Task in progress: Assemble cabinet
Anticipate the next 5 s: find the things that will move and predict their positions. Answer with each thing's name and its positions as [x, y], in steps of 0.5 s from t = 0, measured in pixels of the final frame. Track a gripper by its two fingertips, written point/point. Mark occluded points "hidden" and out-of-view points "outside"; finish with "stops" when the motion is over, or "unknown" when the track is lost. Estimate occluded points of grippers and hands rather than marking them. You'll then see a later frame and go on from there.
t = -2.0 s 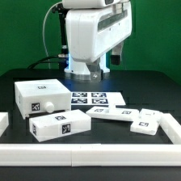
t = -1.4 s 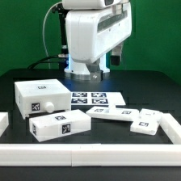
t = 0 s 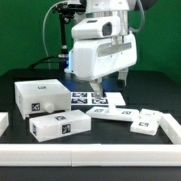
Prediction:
white cabinet door with handle: [113, 114] [113, 114] [113, 114] [112, 114] [112, 112] [113, 100] [112, 98] [113, 97] [114, 99] [107, 101] [107, 103]
gripper: [101, 96]/[119, 88] [100, 104]/[114, 96] [100, 110]/[115, 101] [104, 116]/[116, 108] [108, 113]/[113, 110] [112, 94]/[115, 92] [111, 96]/[112, 94] [113, 96]/[112, 94] [116, 97]/[112, 96] [108, 99]/[105, 97] [109, 101]/[104, 96]

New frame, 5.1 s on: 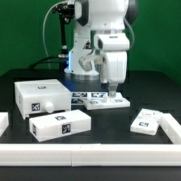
gripper: [111, 98]/[104, 92] [120, 86]/[118, 80] [123, 91]/[125, 84] [137, 100]/[145, 92] [142, 114]/[150, 104] [142, 122]/[149, 112] [145, 112]/[146, 110] [144, 97]/[144, 97] [144, 101]/[148, 98] [137, 106]/[152, 97] [142, 118]/[158, 109]

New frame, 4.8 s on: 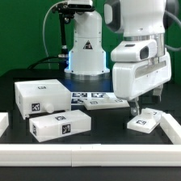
white cabinet door with handle: [146, 120] [146, 120] [146, 120] [145, 114] [143, 105] [150, 103] [158, 101] [157, 106] stops
gripper: [138, 114]/[155, 104] [142, 119]/[158, 111] [148, 117]/[153, 113] [146, 104]/[147, 103] [146, 100]/[147, 100] [153, 98]/[153, 97] [159, 97]/[158, 96] [159, 99]/[155, 97] [148, 87]/[140, 83] [138, 88]/[129, 84] [122, 81]/[106, 78]

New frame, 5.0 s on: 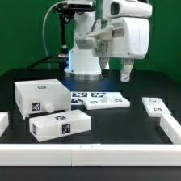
gripper: [122, 81]/[106, 78] [110, 80]/[100, 76] [96, 80]/[93, 73] [77, 80]/[87, 72] [67, 83]/[87, 77] [55, 86]/[86, 79] [37, 90]/[75, 88] [33, 95]/[71, 92] [36, 99]/[73, 93] [34, 106]/[70, 99] [32, 108]/[68, 104]

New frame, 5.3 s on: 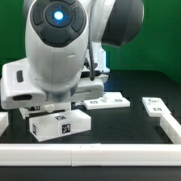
white cabinet body with threaded peg: [42, 97] [42, 97] [42, 97] [42, 97] [42, 97] [42, 97] [42, 97] [42, 93] [42, 87] [41, 86] [40, 87]
gripper: [33, 108]/[69, 104] [31, 105]/[66, 101] [33, 108]/[68, 105] [34, 109]/[68, 106] [32, 111]/[65, 107] [35, 113]/[67, 108] [47, 111]/[55, 110] [46, 106]/[54, 104] [42, 76]/[52, 75] [38, 67]/[47, 66] [35, 56]/[45, 55]

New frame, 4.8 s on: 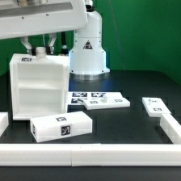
white cabinet body with threaded peg: [40, 86] [40, 89] [42, 92] stops
gripper: [36, 55]/[45, 53] [36, 58]/[45, 56] [36, 59]/[46, 58] [27, 61]/[55, 58] [11, 59]/[52, 55] [17, 66]/[57, 59] [2, 73]/[41, 69] outside/[38, 80] [3, 87]/[40, 85] [1, 86]/[38, 85] [4, 86]/[40, 85]

